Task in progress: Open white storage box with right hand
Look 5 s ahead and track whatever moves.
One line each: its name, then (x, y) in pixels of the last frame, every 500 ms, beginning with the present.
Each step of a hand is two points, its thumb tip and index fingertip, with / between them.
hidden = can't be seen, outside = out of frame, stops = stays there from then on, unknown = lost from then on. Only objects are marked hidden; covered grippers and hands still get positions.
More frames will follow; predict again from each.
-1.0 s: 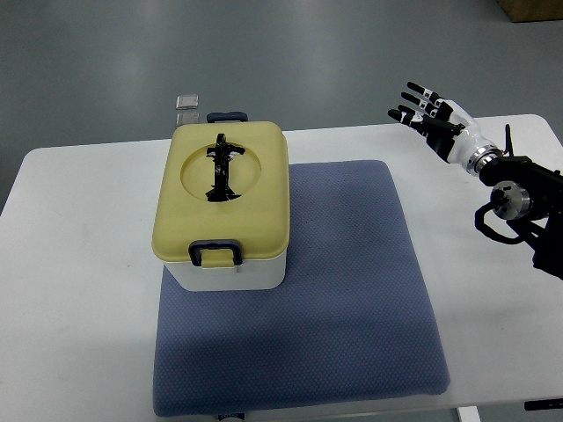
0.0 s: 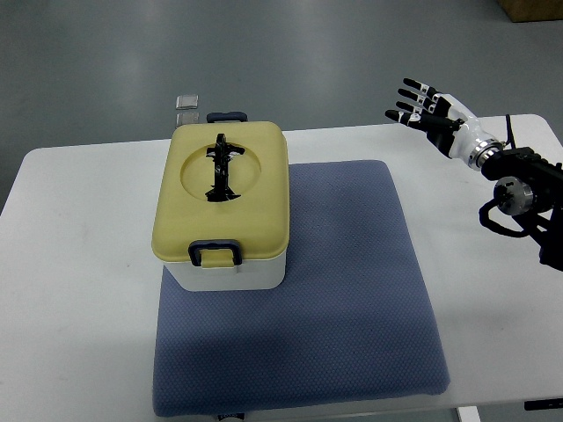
yellow box lid with black handle: (222, 192) (222, 192) (222, 192) (222, 192) (222, 192) (222, 192) (222, 192) (222, 192) (218, 190) (219, 160) (237, 103)
white and black robot hand: (387, 113)/(397, 104) (361, 96)/(372, 82) (309, 97)/(301, 52) (272, 123)/(207, 69) (257, 148)/(187, 112) (246, 169)/(175, 151) (247, 173)/(197, 170) (237, 168)/(209, 175) (228, 163)/(207, 171) (231, 124)/(212, 126) (259, 62)/(243, 55)

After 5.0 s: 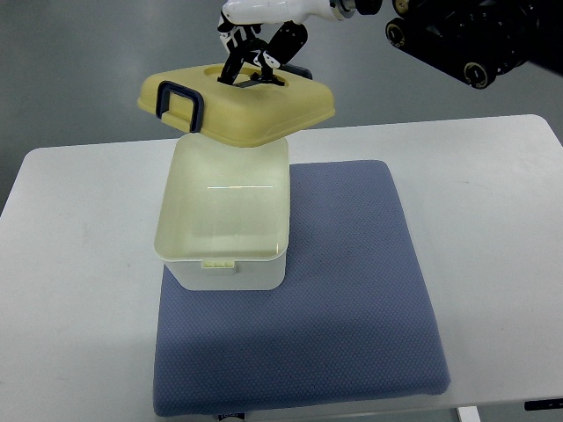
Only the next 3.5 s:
yellow box lid with black handle: (237, 103) (355, 104) (415, 128) (409, 173) (379, 188) (376, 198) stops
white and black robot hand: (259, 62)/(242, 55) (371, 69)/(359, 62) (435, 98)/(421, 93) (432, 148)/(418, 143) (407, 170)/(395, 164) (397, 192)/(378, 172) (383, 179)/(365, 139) (365, 134)/(366, 95)

